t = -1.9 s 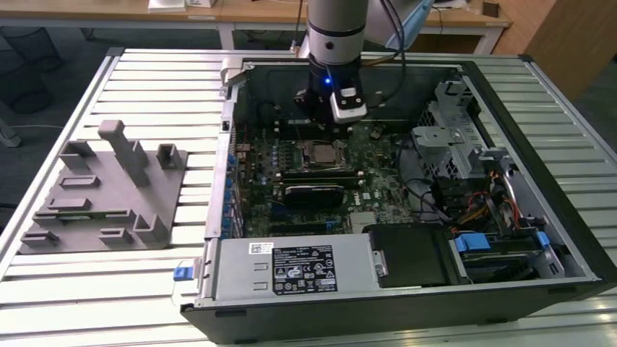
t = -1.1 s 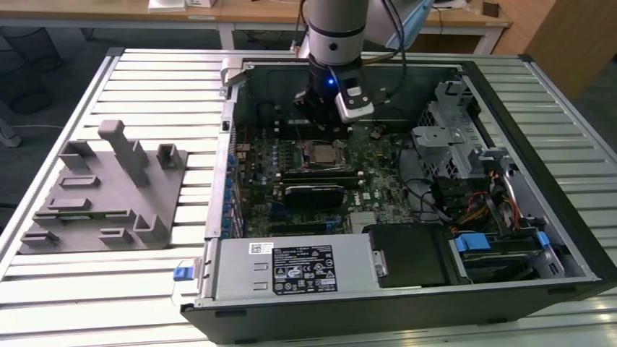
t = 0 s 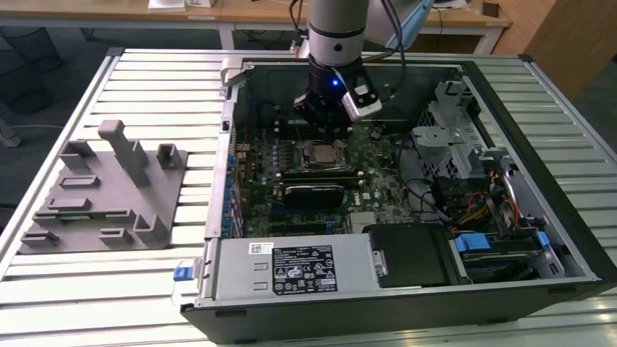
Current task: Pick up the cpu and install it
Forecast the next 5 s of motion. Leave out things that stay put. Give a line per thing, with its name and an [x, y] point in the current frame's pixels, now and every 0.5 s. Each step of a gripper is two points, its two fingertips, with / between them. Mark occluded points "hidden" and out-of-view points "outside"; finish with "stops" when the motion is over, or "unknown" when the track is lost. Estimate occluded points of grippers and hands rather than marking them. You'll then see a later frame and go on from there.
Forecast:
gripper: [328, 144]/[328, 144] [329, 147]/[328, 147] [328, 149]/[328, 149] [324, 151]/[324, 151] [321, 152]/[320, 152] [317, 153]/[317, 153] [314, 155]/[314, 155] [312, 156]/[312, 156] stops

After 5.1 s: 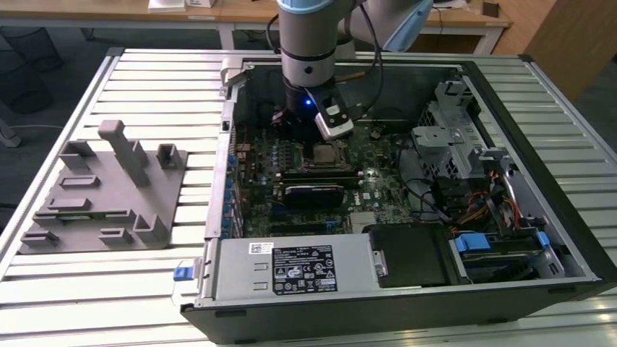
gripper: [309, 158]/[308, 158] [308, 158]/[308, 158] [308, 158]/[308, 158] [307, 158]/[307, 158] [307, 158]/[307, 158] [307, 158]/[307, 158] [307, 156]/[307, 156] [308, 153]/[307, 153] [308, 149]/[308, 149] stops

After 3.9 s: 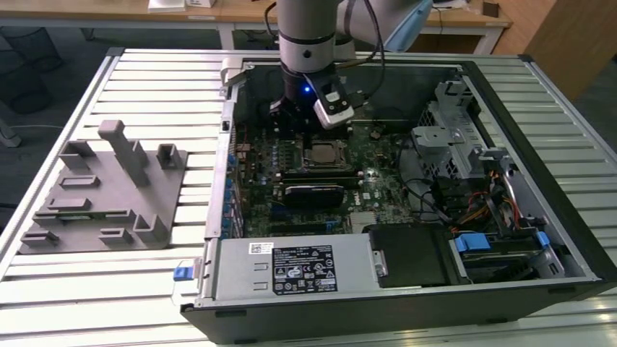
gripper: [308, 150]/[308, 150] [308, 146]/[308, 146] [309, 145]/[309, 145] [316, 145]/[316, 145] [324, 145]/[324, 145] stops

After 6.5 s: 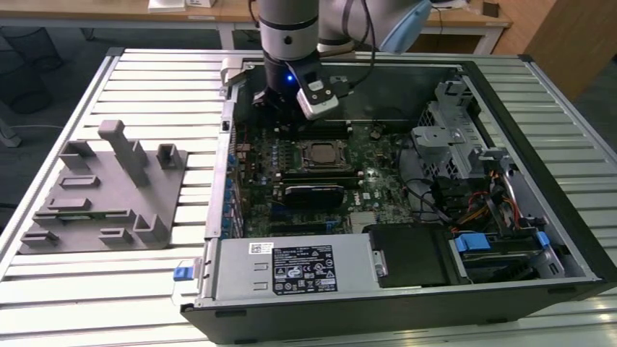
metal CPU socket lever: [293, 134] [293, 134] [294, 133] [295, 131] [296, 131] [297, 130] [304, 130] [310, 131] [315, 133] stops
gripper: [296, 143]/[296, 143] [292, 140]/[291, 140] [289, 136]/[289, 136] [286, 134]/[286, 134] [286, 129]/[285, 129] [288, 129]/[288, 129] [295, 129]/[295, 129] [304, 129]/[304, 129] [306, 129]/[306, 129] stops

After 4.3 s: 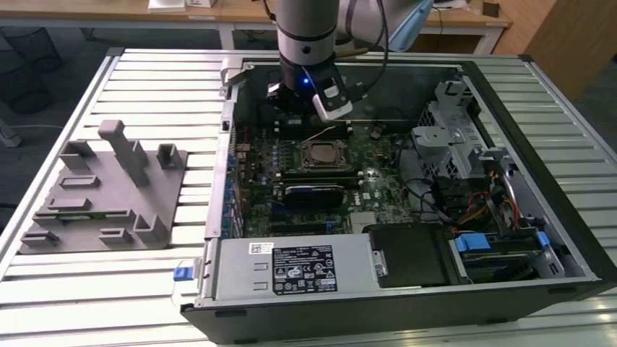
gripper: [306, 129]/[306, 129] [308, 130]/[308, 130] [310, 131]/[309, 131] [311, 132]/[311, 132] [315, 132]/[314, 132] [317, 133]/[316, 133] [317, 134]/[317, 134] stops

